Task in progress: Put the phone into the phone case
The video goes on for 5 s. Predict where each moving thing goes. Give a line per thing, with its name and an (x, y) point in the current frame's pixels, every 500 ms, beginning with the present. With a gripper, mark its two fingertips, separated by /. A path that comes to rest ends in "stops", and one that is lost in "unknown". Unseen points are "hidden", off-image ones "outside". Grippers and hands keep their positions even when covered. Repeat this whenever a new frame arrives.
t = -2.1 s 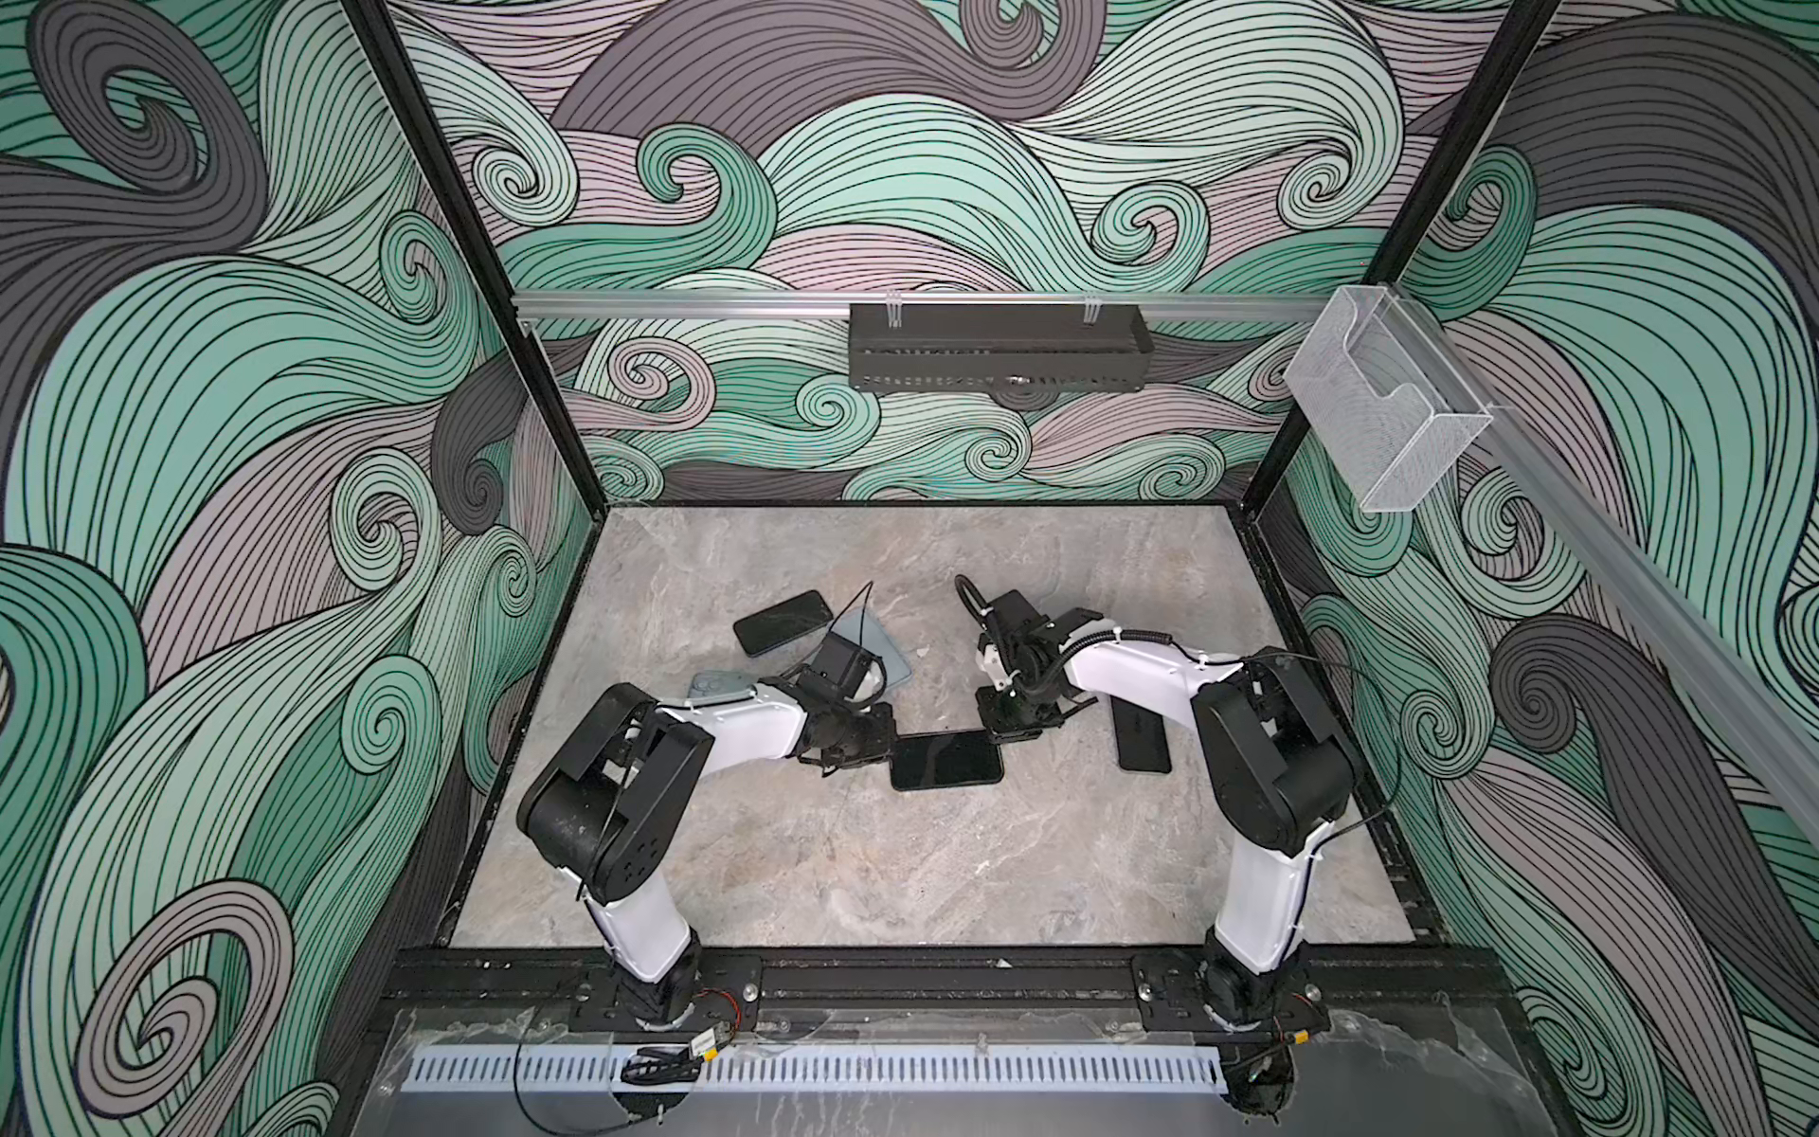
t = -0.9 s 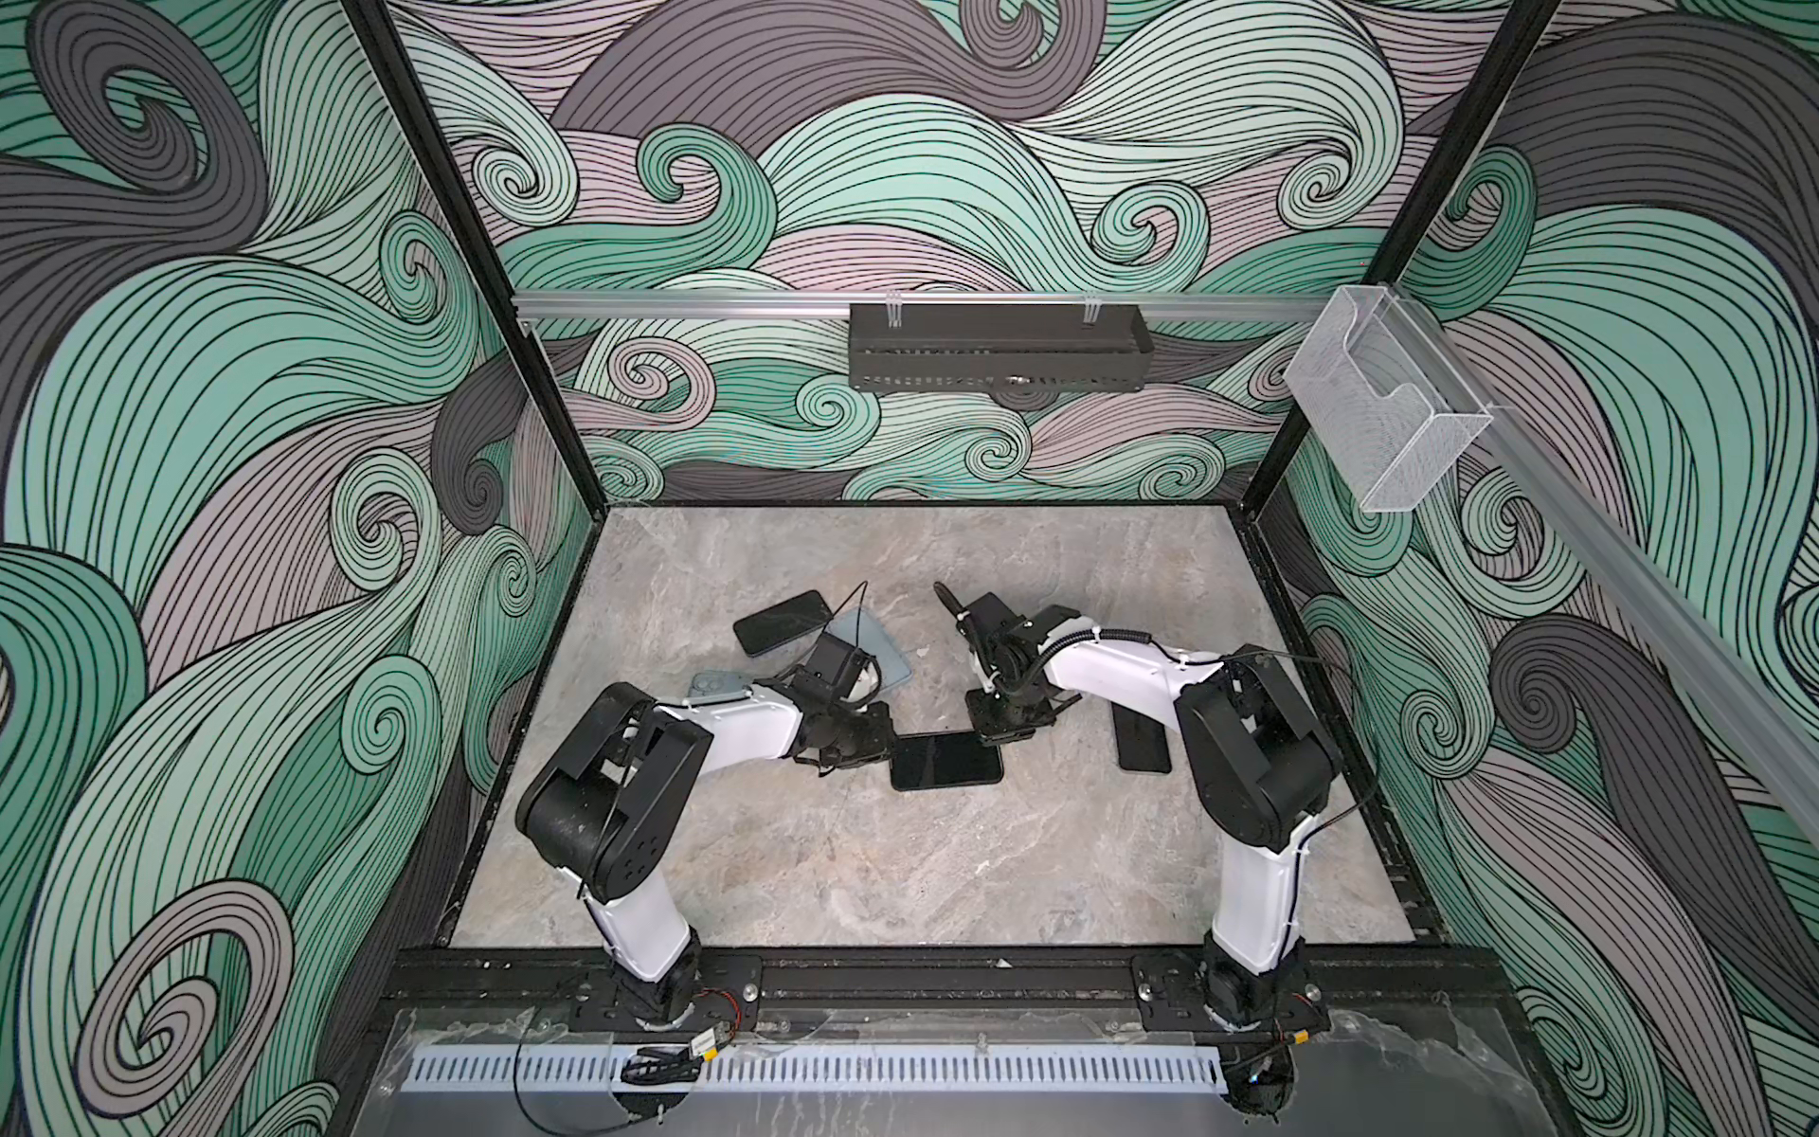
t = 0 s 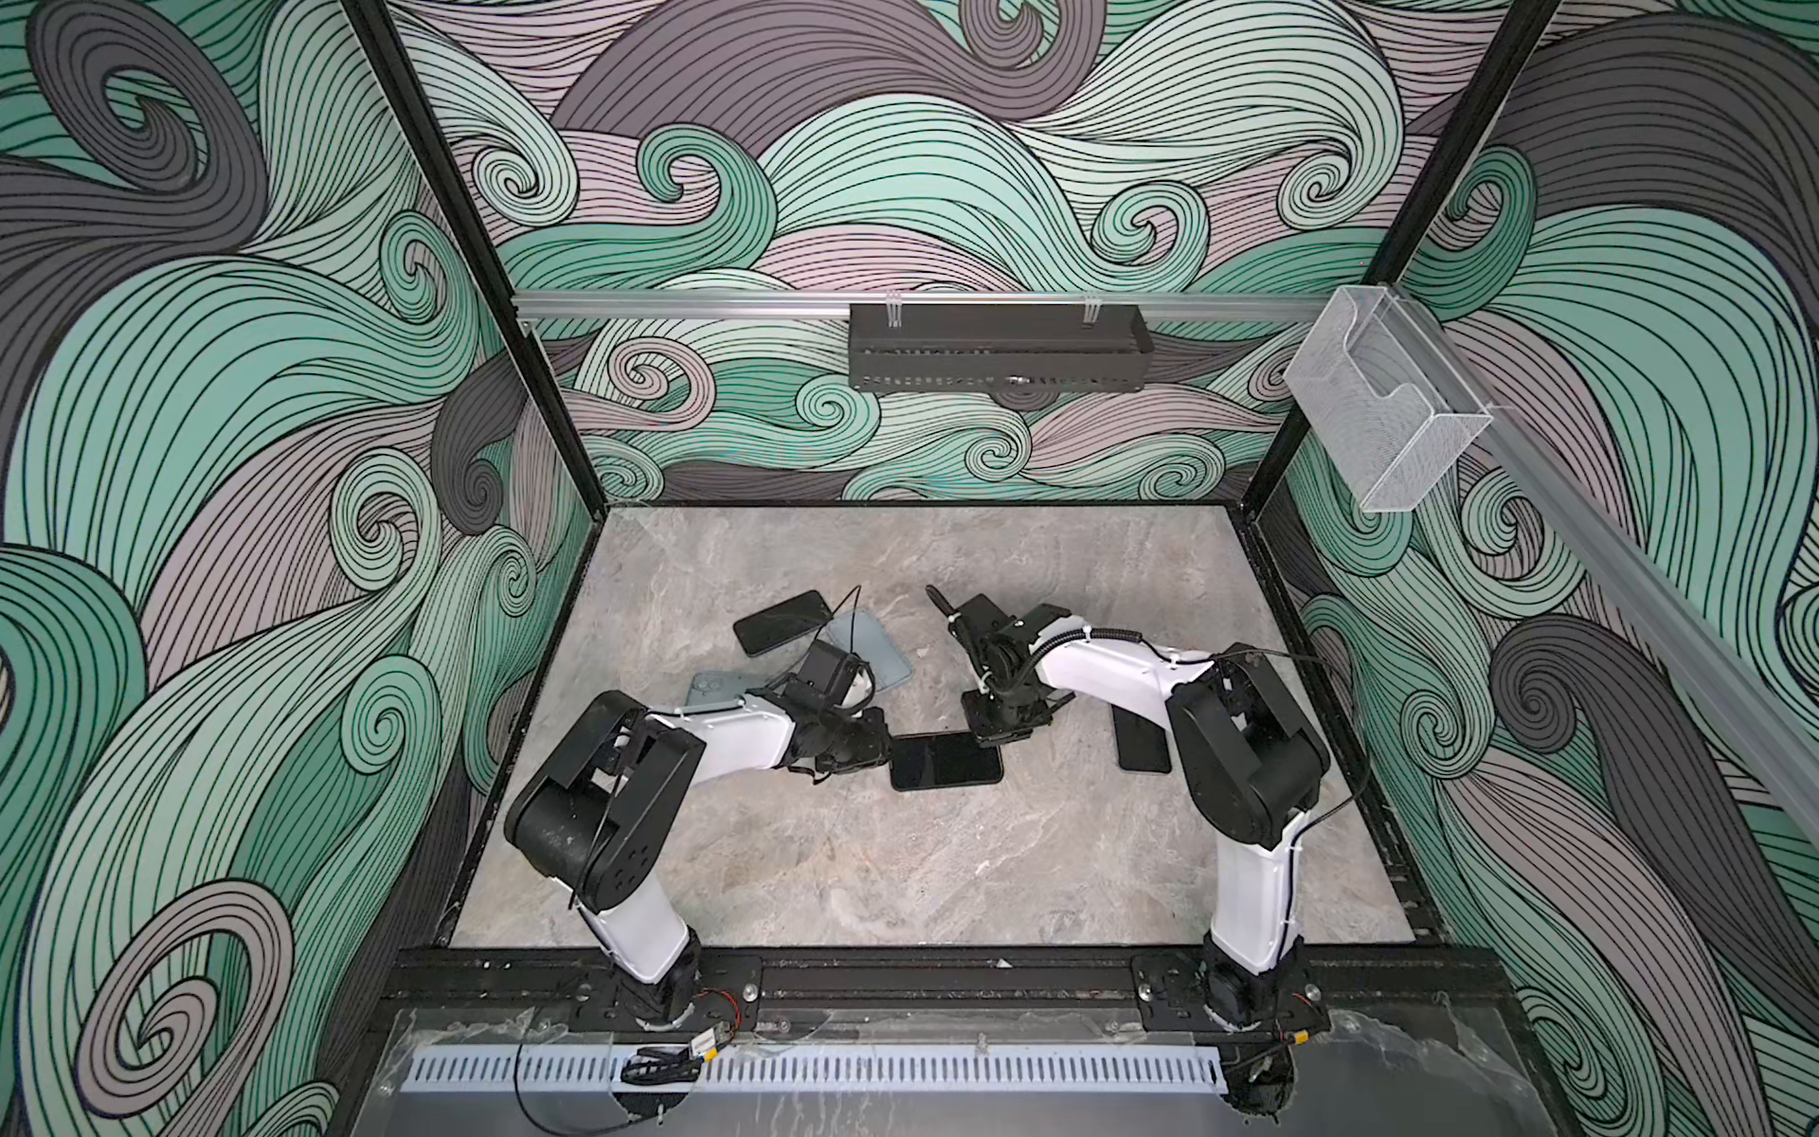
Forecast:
robot's right gripper: (991, 750)/(998, 749) (991, 752)/(998, 750) (991, 753)/(999, 751) (991, 753)/(999, 751) (983, 751)/(991, 748) (963, 745)/(971, 742) (932, 719)/(940, 718) (999, 721)/(1016, 718) (996, 767)/(1014, 765) (980, 791)/(994, 790) (984, 757)/(994, 754)

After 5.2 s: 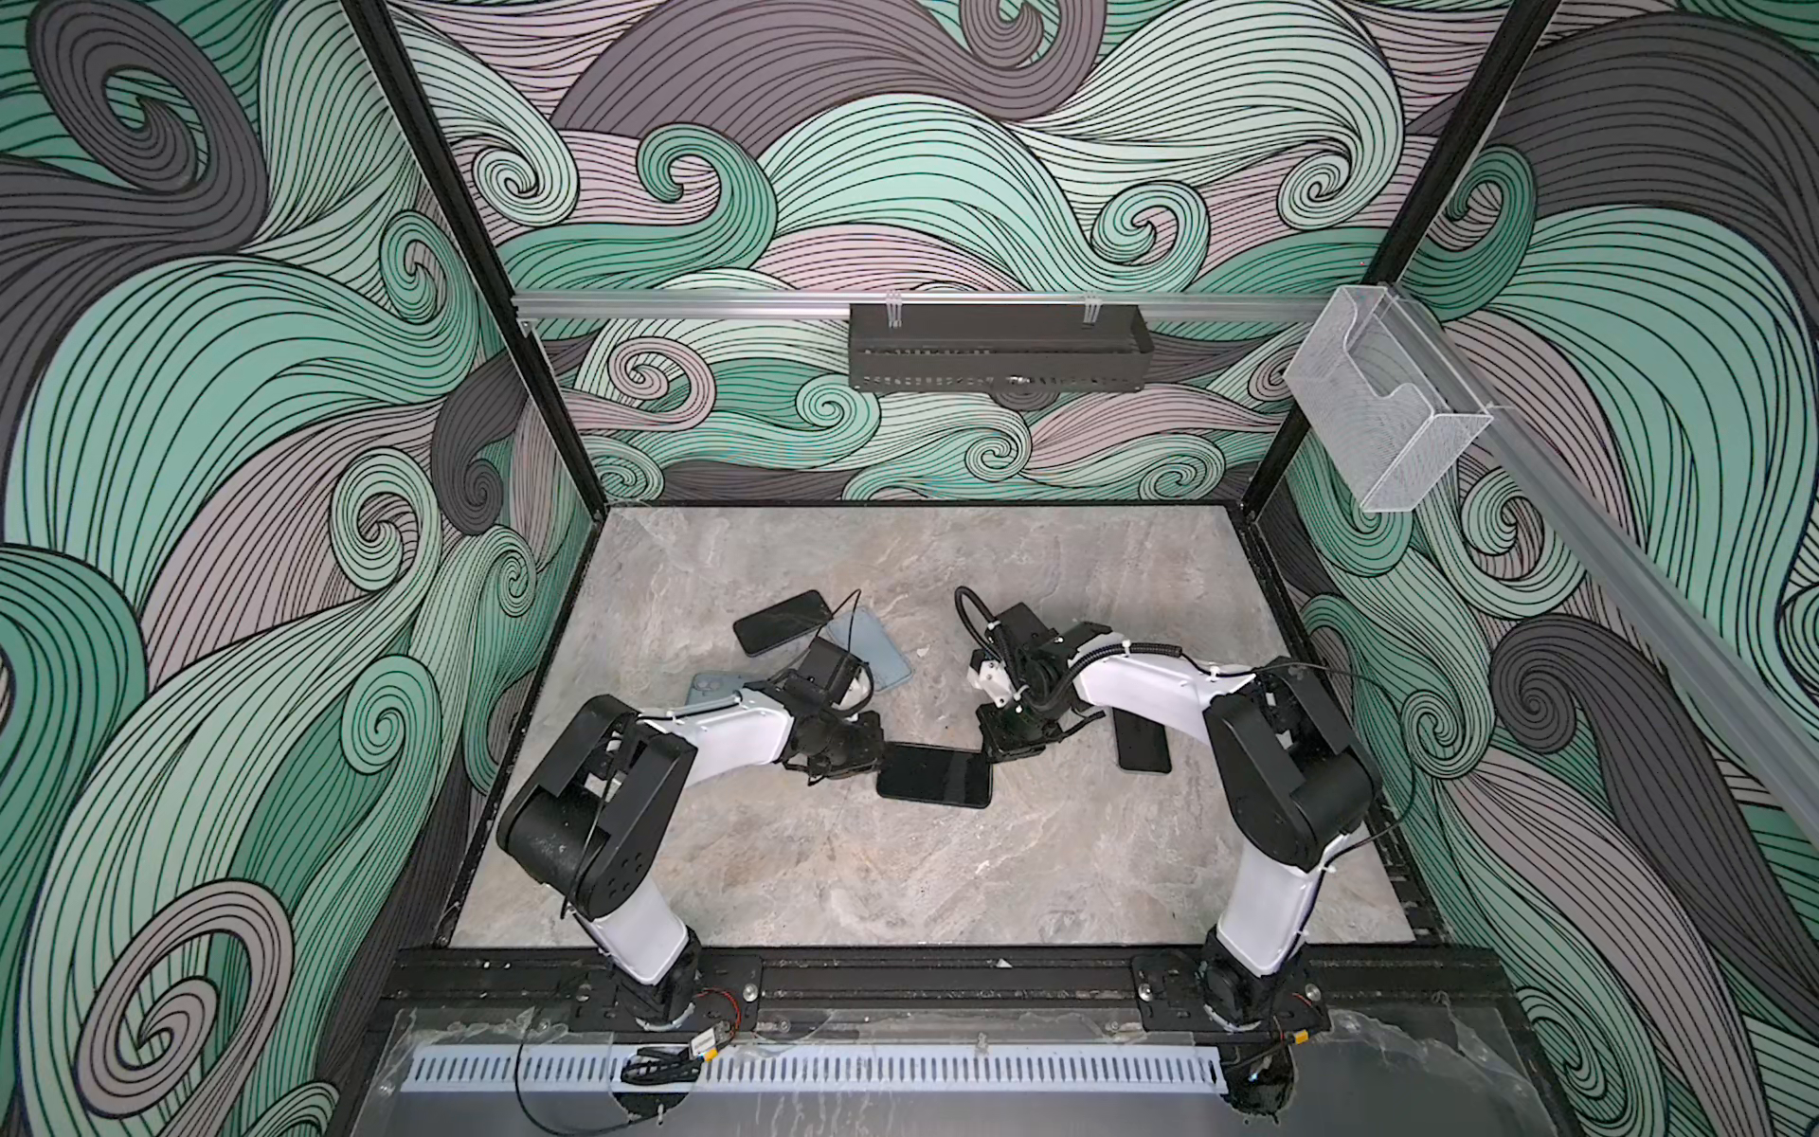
robot's left gripper: (875, 765)/(891, 762) (875, 765)/(890, 762) (875, 765)/(890, 762) (876, 765)/(890, 762) (876, 765)/(890, 762) (857, 755)/(879, 750) (798, 748)/(839, 735) (772, 767)/(815, 752) (759, 771)/(803, 755) stops
robot's right gripper: (985, 760)/(995, 758) (987, 764)/(994, 762) (988, 766)/(993, 765) (988, 771)/(994, 769) (987, 773)/(993, 772) (969, 778)/(997, 760) (947, 788)/(977, 738) (933, 798)/(954, 742) (934, 808)/(952, 752) (937, 807)/(954, 755) (938, 801)/(970, 763)

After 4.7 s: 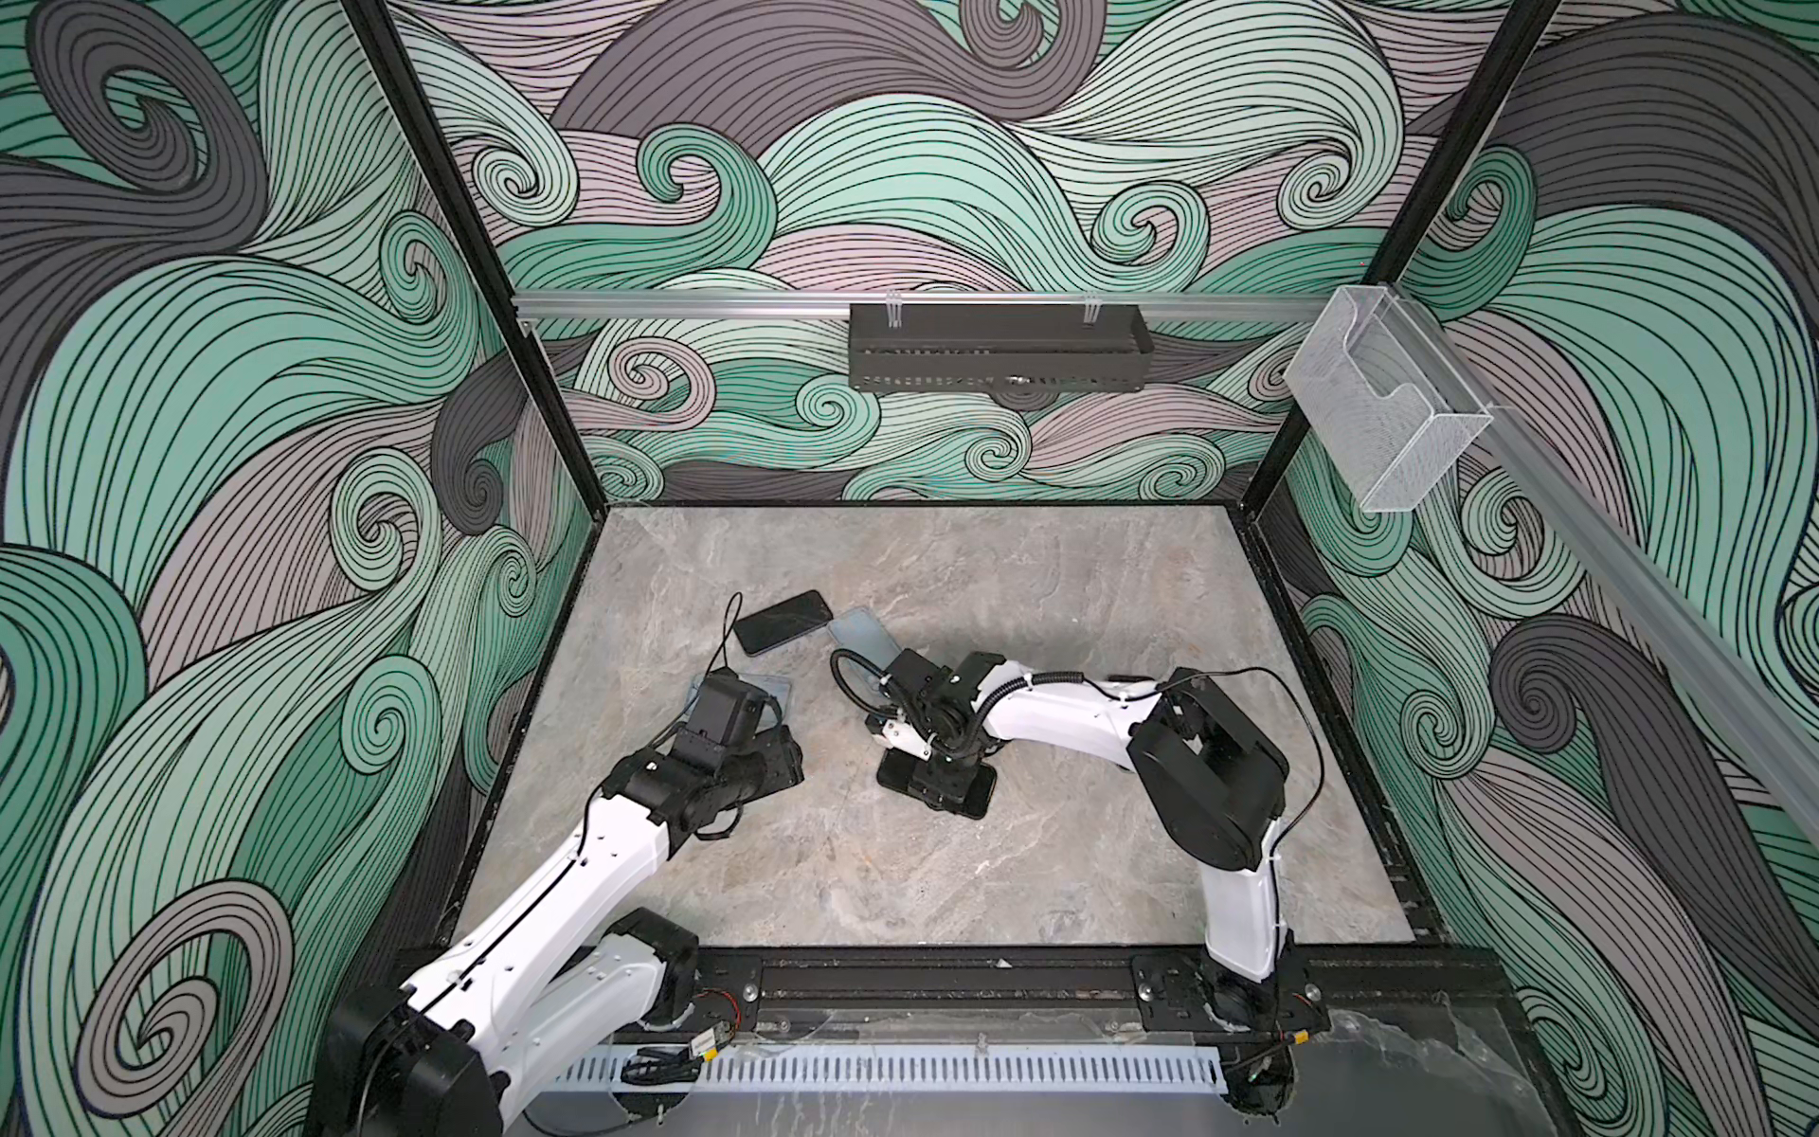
black phone in case: (935, 782) (955, 762) (983, 732) (1013, 674) (1025, 616) (1023, 592) stops
robot's left gripper: (754, 769)/(799, 753) (754, 769)/(799, 752) (759, 767)/(802, 750) (768, 773)/(811, 757) (771, 775)/(814, 759) (777, 780)/(820, 764) (781, 782)/(824, 766) (783, 781)/(824, 765) (782, 777)/(824, 762) (766, 757)/(817, 741) (818, 657)/(855, 649)
robot's right gripper: (939, 803)/(960, 758) (939, 795)/(975, 762) (964, 749)/(1007, 730) (996, 678)/(1041, 671) (1009, 622)/(1052, 619) (1003, 592)/(1045, 592) (1002, 587)/(1043, 590) (997, 580)/(1044, 585) (1051, 600)/(1102, 599) (1063, 681)/(1113, 678) (1021, 742)/(1069, 725)

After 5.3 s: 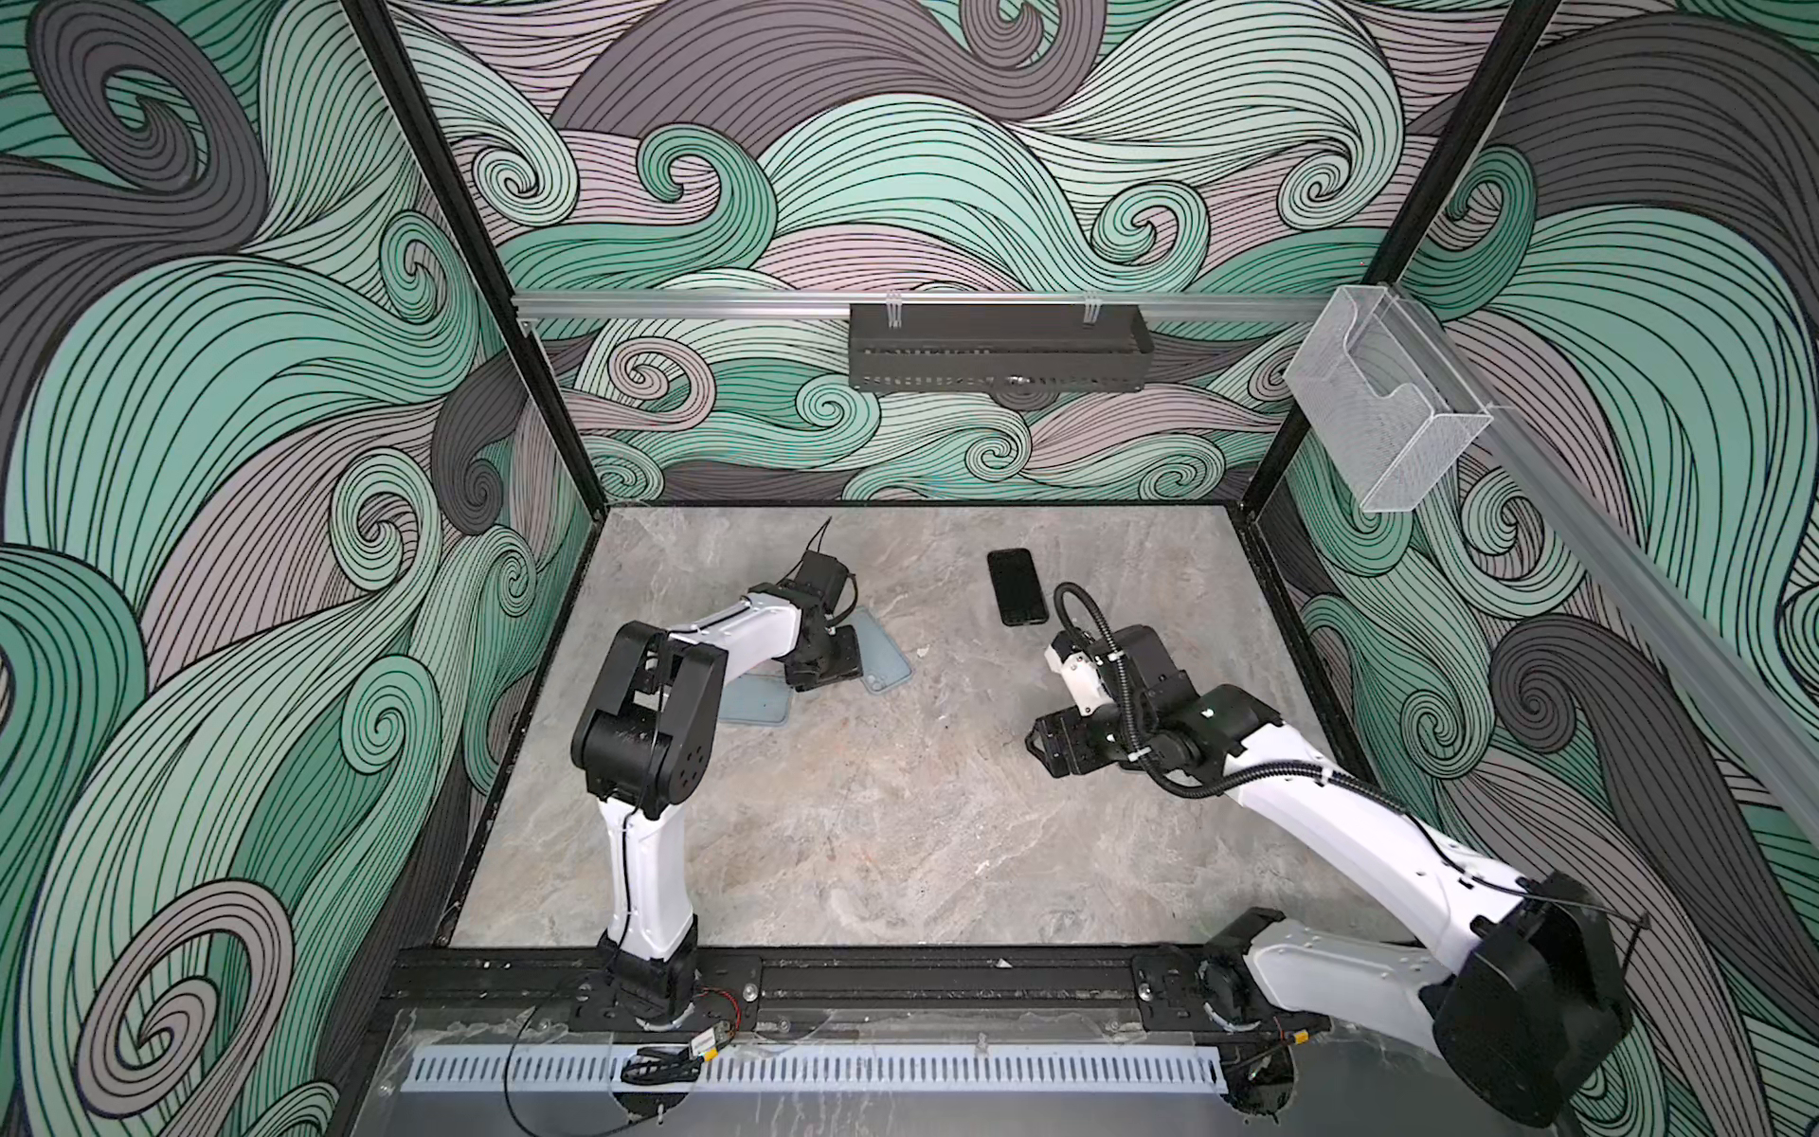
light blue phone case: (870, 648) (870, 648) (875, 666) (897, 709) (927, 751) (941, 770) stops
robot's left gripper: (825, 681)/(858, 673) (846, 667)/(864, 663) (854, 679)/(856, 679) (866, 688)/(868, 689) (910, 745)/(911, 747) (898, 742)/(923, 768) (865, 779)/(907, 781) (875, 801)/(907, 792) (889, 794)/(905, 789) (871, 769)/(883, 764) (886, 752)/(899, 749)
robot's right gripper: (1028, 744)/(1079, 727) (1026, 744)/(1076, 727) (1031, 739)/(1082, 722) (1057, 729)/(1115, 715) (1078, 735)/(1138, 725) (1062, 745)/(1116, 736) (1007, 751)/(1045, 743) (973, 739)/(1004, 733) (972, 752)/(1000, 747) (978, 784)/(1000, 782) (981, 793)/(998, 793)

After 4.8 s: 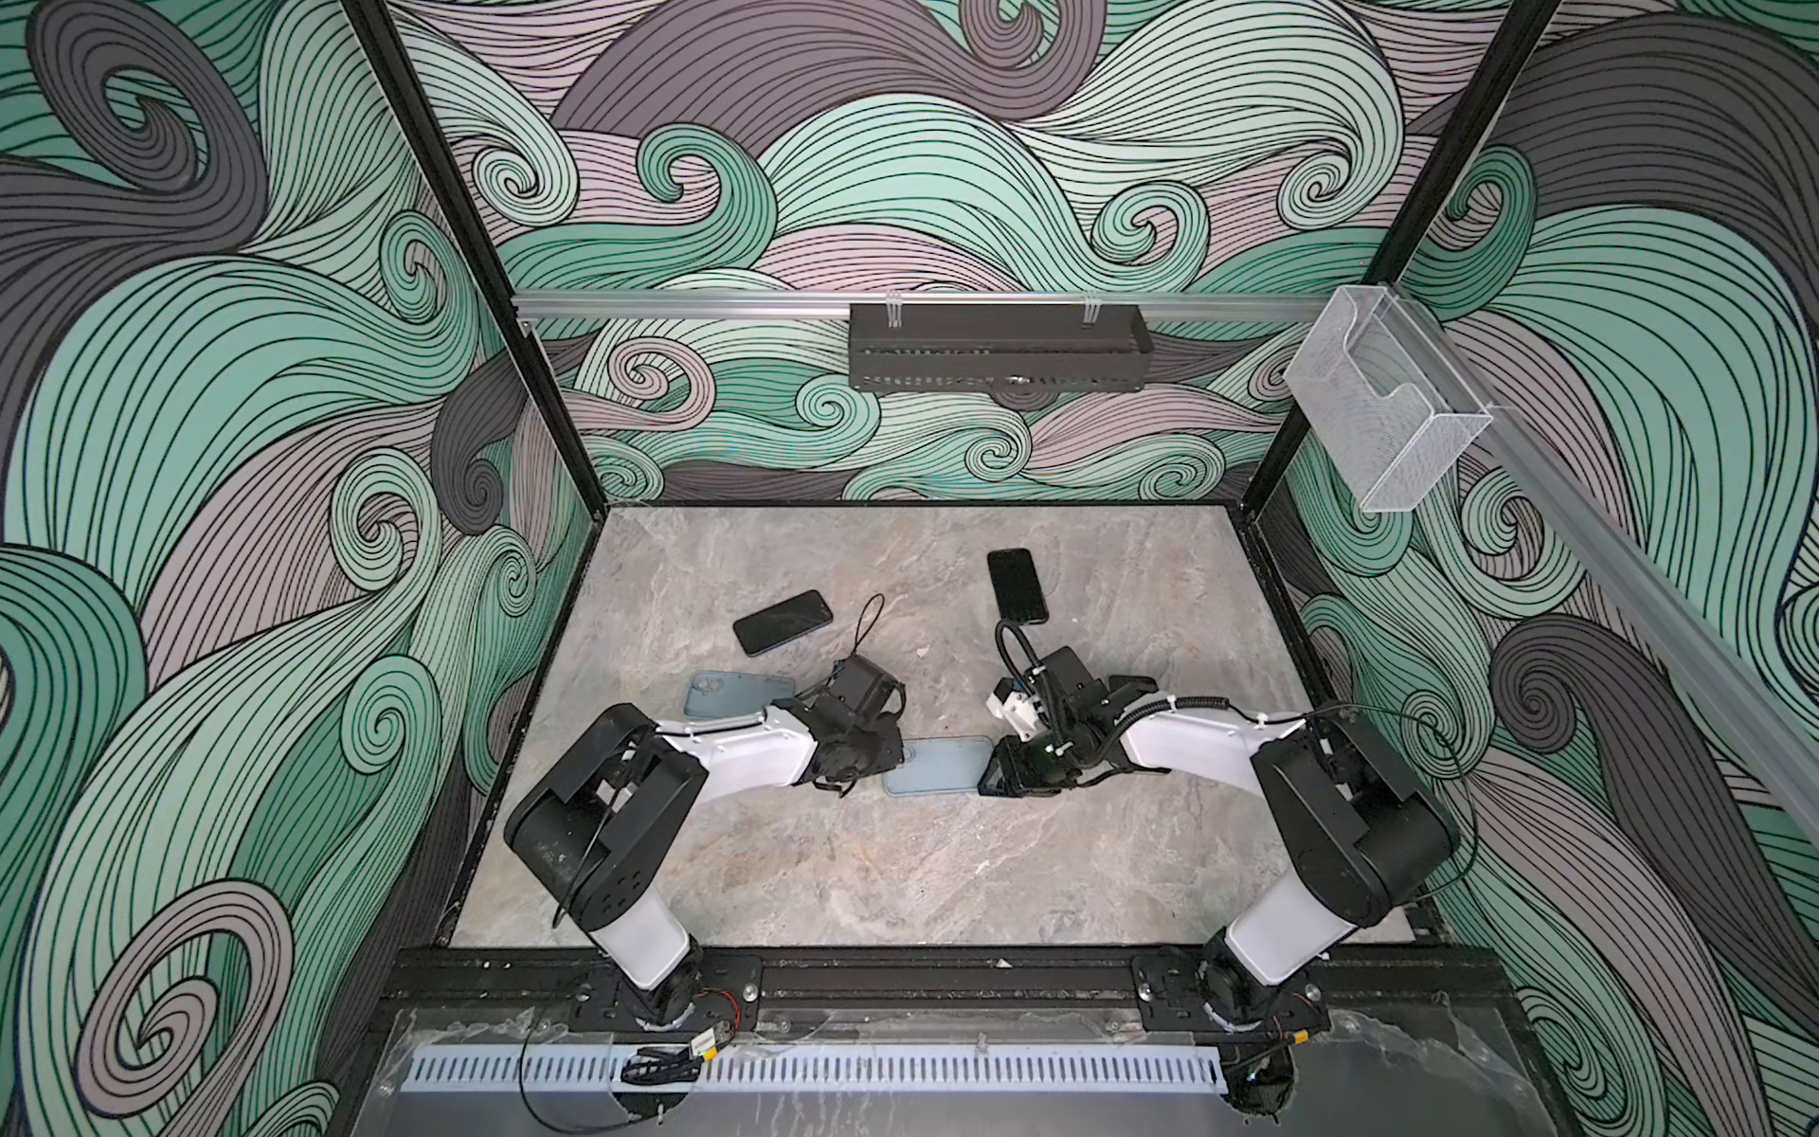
black phone: (1140, 722) (1140, 722) (1140, 722) (1140, 722) (1137, 722) (1134, 722) (1117, 713) (1054, 708) (998, 719) (969, 714) (960, 713)
robot's left gripper: (884, 756)/(896, 753) (889, 747)/(907, 743) (855, 733)/(907, 723) (799, 732)/(862, 726) (773, 736)/(839, 730) (777, 737)/(843, 733) (816, 723)/(873, 715) (876, 699)/(919, 689) (913, 695)/(944, 685) (921, 701)/(944, 692) (930, 699)/(935, 696)
robot's right gripper: (980, 791)/(998, 791) (982, 790)/(1007, 790) (1039, 722)/(1091, 721) (1102, 730)/(1168, 733) (1110, 730)/(1168, 737) (1110, 731)/(1159, 737) (1093, 723)/(1140, 729) (1035, 721)/(1078, 717) (983, 740)/(1022, 723) (953, 736)/(989, 711) (943, 740)/(978, 713)

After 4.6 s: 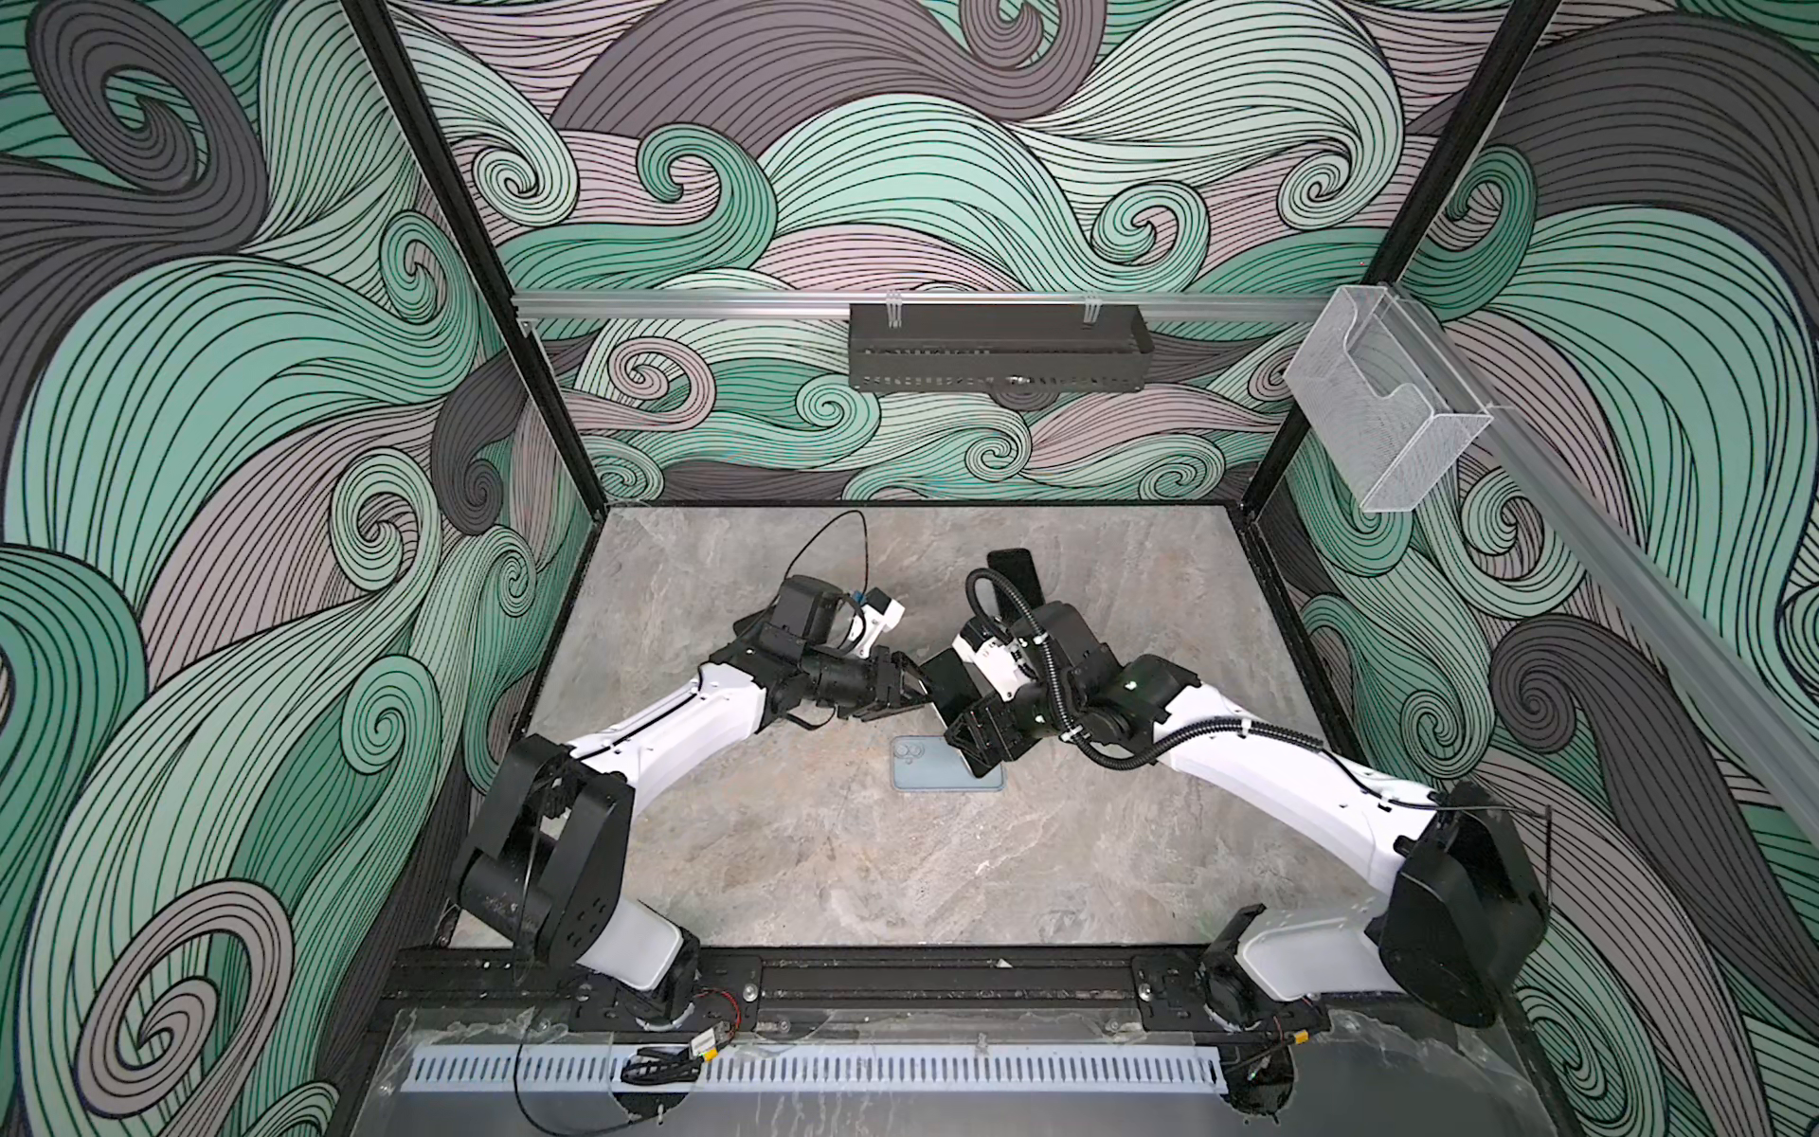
black phone: (964, 713) (960, 713) (957, 704) (946, 657) (938, 623) (941, 592) (944, 585) (947, 583) (952, 587) (965, 611) (976, 669)
robot's left gripper: (924, 701)/(942, 693) (930, 698)/(933, 696) (929, 688)/(931, 687) (913, 646)/(916, 645) (903, 620)/(905, 619) (906, 595)/(907, 594) (907, 586)/(908, 585) (906, 586)/(907, 584) (906, 596)/(910, 590) (888, 629)/(903, 620) (853, 702)/(878, 697)
robot's right gripper: (950, 737)/(985, 711) (942, 739)/(978, 712) (946, 737)/(992, 702) (997, 689)/(1036, 685) (982, 646)/(996, 653) (979, 625)/(983, 631) (980, 613)/(980, 616) (980, 610)/(980, 612) (989, 610)/(989, 610) (1002, 623)/(1003, 624) (1014, 685)/(1017, 686)

